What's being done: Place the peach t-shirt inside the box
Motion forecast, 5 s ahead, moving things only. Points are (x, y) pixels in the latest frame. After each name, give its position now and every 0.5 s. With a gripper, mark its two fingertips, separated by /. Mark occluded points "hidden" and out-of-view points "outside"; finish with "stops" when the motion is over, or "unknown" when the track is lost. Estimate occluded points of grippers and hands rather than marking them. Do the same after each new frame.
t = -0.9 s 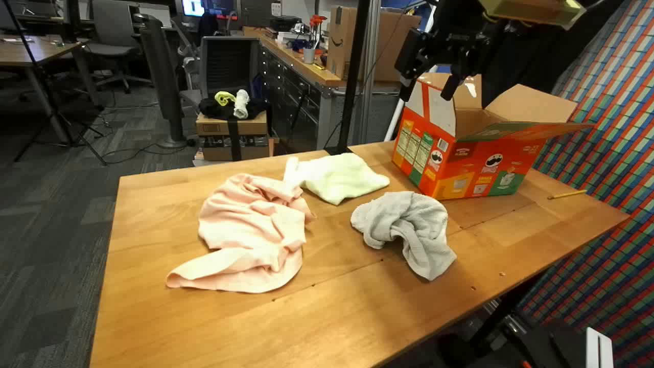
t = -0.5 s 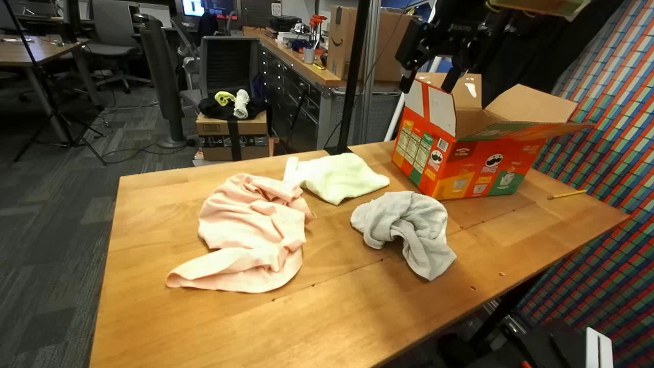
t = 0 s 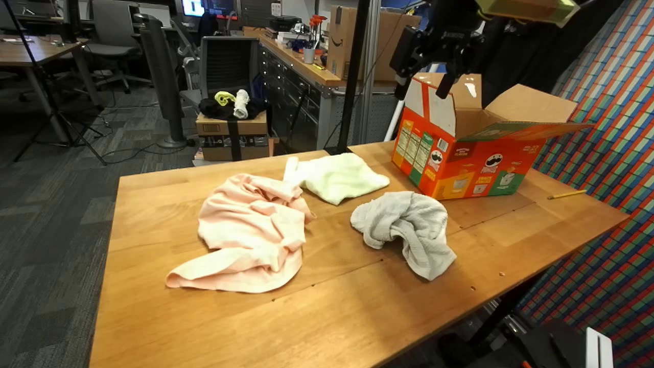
peach t-shirt: (251, 235) (251, 235) (251, 235) (251, 235) (251, 235) (251, 235) (251, 235) (253, 234) (268, 202) (287, 162) (307, 123)
gripper: (439, 96)/(401, 98) (385, 100)/(346, 107) (309, 115)/(268, 126) (269, 137)/(232, 152) (270, 167)/(239, 185) (278, 199)/(254, 220) (295, 221)/(276, 240) (293, 232)/(286, 240) (301, 207)/(300, 208) (321, 124)/(320, 125) (328, 20)/(327, 20)

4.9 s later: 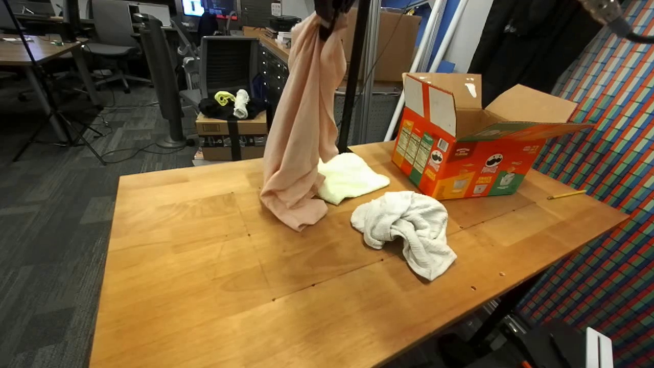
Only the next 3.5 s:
peach t-shirt: (304, 128) (334, 90) (388, 38) (433, 29) (467, 29) (502, 29) (490, 62) (486, 89)
gripper: (326, 34)/(325, 34) outside outside outside outside outside outside (520, 17)/(518, 17)

